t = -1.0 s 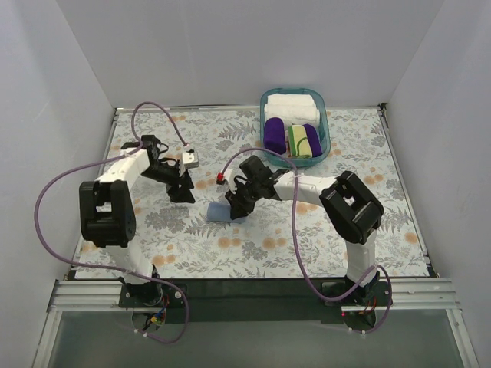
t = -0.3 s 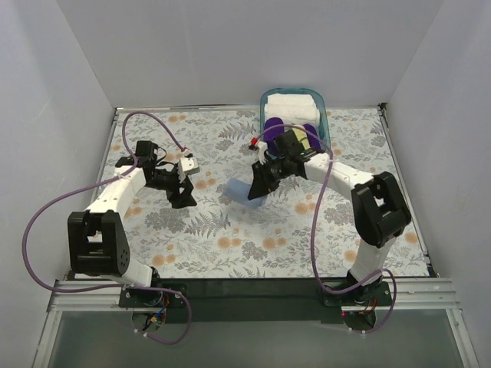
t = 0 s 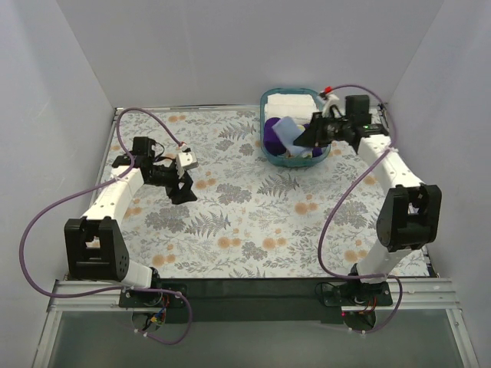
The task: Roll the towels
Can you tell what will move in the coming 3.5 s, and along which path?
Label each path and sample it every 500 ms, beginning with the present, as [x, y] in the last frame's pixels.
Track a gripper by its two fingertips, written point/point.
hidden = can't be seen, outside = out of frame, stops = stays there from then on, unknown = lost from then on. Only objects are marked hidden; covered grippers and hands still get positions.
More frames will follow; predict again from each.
light blue rolled towel: [291, 136] [331, 129] [318, 135] stops
robot's left gripper: [193, 183]/[198, 198] [193, 181]/[198, 197] [193, 180]/[198, 196] [193, 180]/[198, 196] [192, 181]/[200, 202] [189, 177]/[200, 197] [180, 166]/[195, 181] [173, 182]/[191, 197]
robot's right gripper: [294, 143]/[298, 142] [332, 135]/[337, 136] [320, 139]/[326, 139] [313, 142]/[319, 142] [313, 141]/[322, 143] [311, 135]/[329, 137] [319, 135]/[346, 126] [312, 208]/[333, 198]

